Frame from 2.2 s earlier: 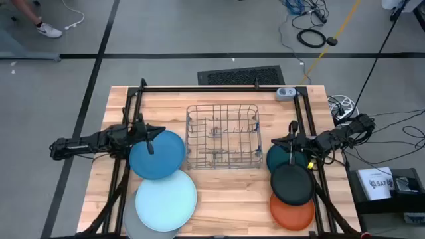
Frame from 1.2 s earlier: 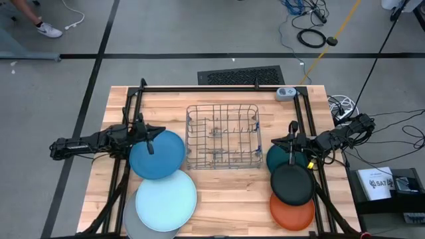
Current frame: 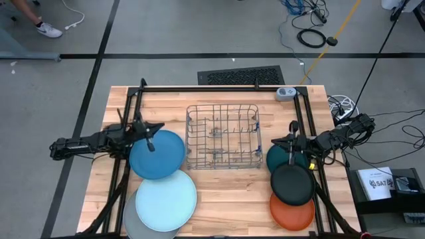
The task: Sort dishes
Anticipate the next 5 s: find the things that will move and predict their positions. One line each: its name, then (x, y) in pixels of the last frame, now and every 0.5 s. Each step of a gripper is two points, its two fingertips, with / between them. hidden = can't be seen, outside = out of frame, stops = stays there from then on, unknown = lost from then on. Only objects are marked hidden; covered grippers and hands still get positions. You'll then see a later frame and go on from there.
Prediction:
robot's left gripper: (165, 124)/(165, 124) (155, 123)/(155, 123) (139, 116)/(139, 116) (163, 118)/(161, 131) (161, 111)/(162, 124) (156, 136)/(157, 147) (155, 166)/(155, 178) (157, 174)/(157, 185) (159, 173)/(160, 184) (162, 172)/(163, 183) (162, 171)/(163, 182)
robot's right gripper: (271, 141)/(271, 141) (271, 141)/(272, 141) (291, 122)/(291, 122) (306, 122)/(306, 122) (300, 102)/(300, 101) (283, 80)/(284, 79) (269, 81)/(273, 77) (260, 80)/(265, 75) (256, 80)/(261, 75) stops

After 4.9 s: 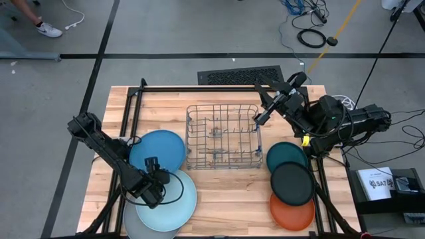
blue plate: (157, 155) (157, 155) (158, 153) (158, 151) (157, 149) (155, 146) (156, 141) (158, 134) (161, 120) (183, 109) (209, 100)
robot's left gripper: (162, 171)/(163, 182) (162, 174)/(163, 179) (162, 176)/(162, 177) (160, 174)/(160, 174) (158, 171)/(158, 171) (153, 166)/(153, 166) (149, 160)/(149, 160) (147, 155)/(147, 156) (148, 143)/(148, 143) (154, 125)/(154, 125) (180, 120)/(180, 121)
robot's right gripper: (256, 80)/(260, 75) (255, 80)/(260, 75) (255, 81)/(259, 76) (255, 81)/(259, 76) (254, 81)/(259, 76) (254, 81)/(259, 76) (254, 81)/(259, 76) (254, 81)/(259, 76) (254, 81)/(258, 76) (255, 79)/(260, 74) (280, 62)/(286, 57)

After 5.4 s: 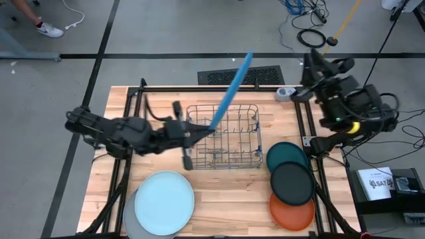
blue plate: (230, 93) (240, 106) (250, 118) (256, 127) stops
robot's left gripper: (217, 127)/(217, 128) (250, 146)/(250, 146) (254, 148)/(254, 148) (257, 144)/(257, 145) (258, 144)/(259, 144) (256, 143)/(256, 143) (258, 144)/(258, 145) (259, 149)/(263, 151) (263, 154)/(268, 160) (260, 157)/(265, 165) (224, 168)/(225, 179)
robot's right gripper: (310, 52)/(315, 48) (327, 45)/(332, 42) (326, 46)/(331, 43) (325, 47)/(330, 44) (322, 49)/(327, 45) (322, 49)/(327, 45) (320, 50)/(325, 46) (319, 51)/(324, 47) (318, 51)/(323, 48) (316, 52)/(322, 48) (314, 53)/(320, 49)

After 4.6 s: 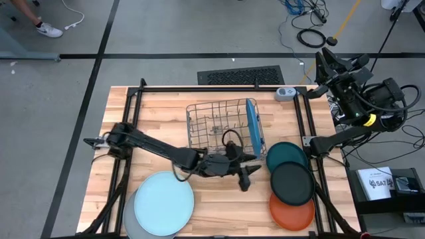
robot's left gripper: (256, 158)/(260, 167) (217, 174)/(217, 185) (178, 173)/(179, 183) (177, 175)/(178, 184) (173, 173)/(173, 181) (179, 170)/(177, 178) (181, 171)/(180, 179) (181, 172)/(179, 180) (181, 174)/(179, 182) (178, 175)/(176, 181) (177, 177)/(177, 177)
robot's right gripper: (316, 52)/(321, 49) (313, 54)/(318, 50) (307, 58)/(312, 54) (298, 65)/(303, 60) (295, 66)/(300, 62) (290, 69)/(295, 65) stops

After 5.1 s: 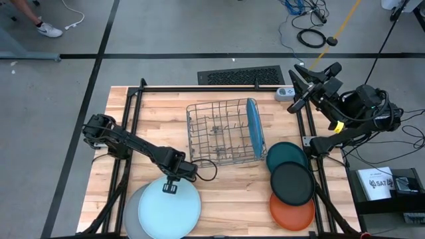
light blue plate: (169, 207) (175, 200) (180, 193) (191, 186) (213, 165) (227, 140) (232, 128) (240, 124) (251, 121) (250, 125) (247, 126)
robot's left gripper: (177, 177)/(177, 177) (179, 170)/(179, 170) (182, 164)/(182, 164) (189, 156)/(189, 156) (210, 136)/(210, 136) (223, 112)/(223, 112) (232, 101)/(232, 101) (245, 101)/(245, 101) (249, 106)/(249, 106) (246, 107)/(246, 107) (244, 111)/(244, 111)

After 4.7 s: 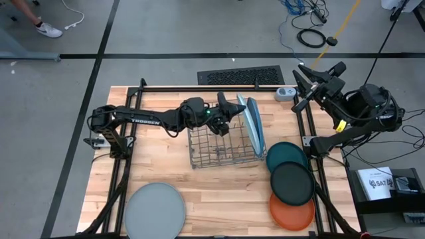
light blue plate: (249, 125) (246, 127) (246, 129) (244, 129) (240, 130) (236, 131) (235, 131) (240, 130) (246, 130) (249, 129) (250, 129)
robot's left gripper: (245, 108)/(245, 108) (244, 112)/(244, 112) (242, 117)/(242, 117) (242, 113)/(241, 118) (234, 104)/(232, 111) (228, 109)/(225, 116) (224, 112)/(220, 120) (234, 110)/(232, 119) (246, 111)/(245, 120) (251, 108)/(252, 118) (249, 108)/(249, 118)
robot's right gripper: (293, 70)/(298, 65) (293, 70)/(298, 66) (293, 70)/(298, 65) (292, 70)/(297, 66) (291, 71)/(296, 67) (291, 71)/(295, 67) (290, 72)/(295, 68) (288, 74)/(293, 69) (286, 75)/(291, 70) (282, 77)/(287, 72) (282, 77)/(286, 72)

